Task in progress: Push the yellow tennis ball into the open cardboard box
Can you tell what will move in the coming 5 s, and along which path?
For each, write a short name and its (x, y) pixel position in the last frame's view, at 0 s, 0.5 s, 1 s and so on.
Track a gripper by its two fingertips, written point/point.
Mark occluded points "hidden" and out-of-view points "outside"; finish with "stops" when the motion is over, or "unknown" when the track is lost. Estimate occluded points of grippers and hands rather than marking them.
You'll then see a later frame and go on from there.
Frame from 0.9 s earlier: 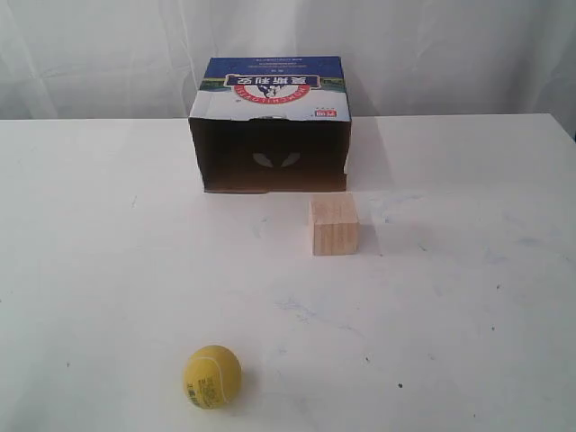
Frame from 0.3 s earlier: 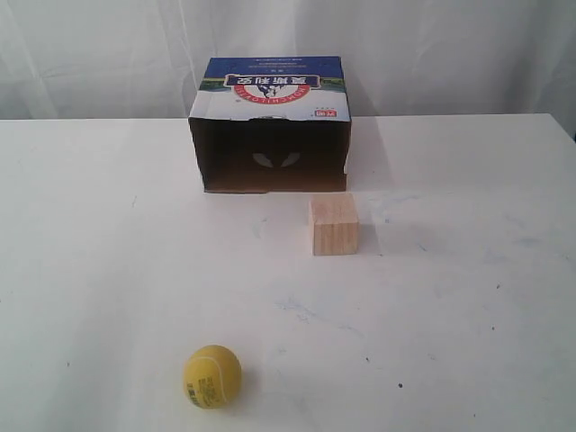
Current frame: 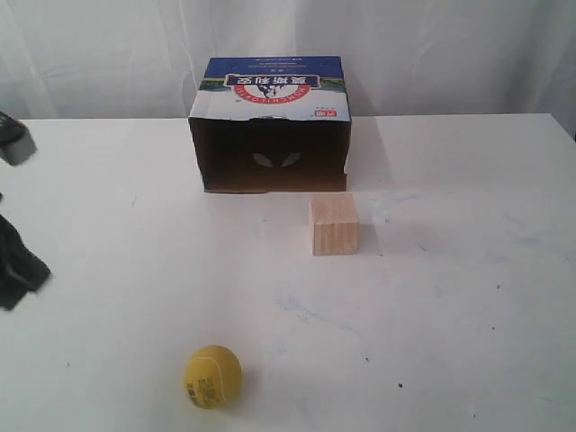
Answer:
yellow tennis ball: (212, 377) (212, 377) (212, 377) (212, 377) (217, 364) (229, 315) (241, 270) (254, 190) (252, 141) (246, 123) (248, 140)
robot's left gripper: (23, 182)/(26, 183) (180, 369)/(181, 373) (191, 382)/(192, 386) (189, 385)/(191, 388) (188, 350)/(189, 353) (189, 356)/(191, 359) (238, 279)/(240, 281) (212, 105)/(214, 107) (122, 213)/(125, 216) outside outside

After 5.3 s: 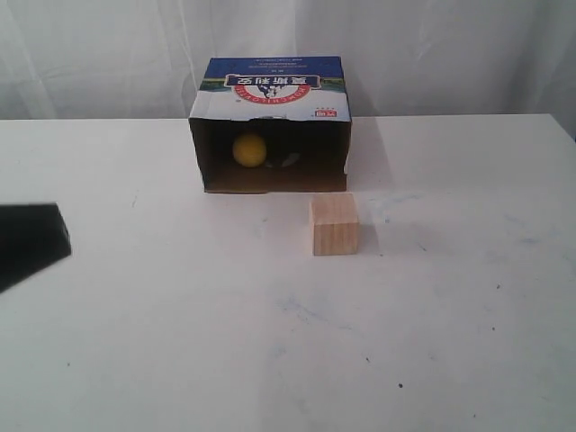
yellow tennis ball: (249, 150) (254, 159) (245, 165) (252, 155) (241, 155) (249, 159) stops
robot's left gripper: outside (10, 231)/(11, 238) (5, 240)/(7, 249) outside outside outside outside stops

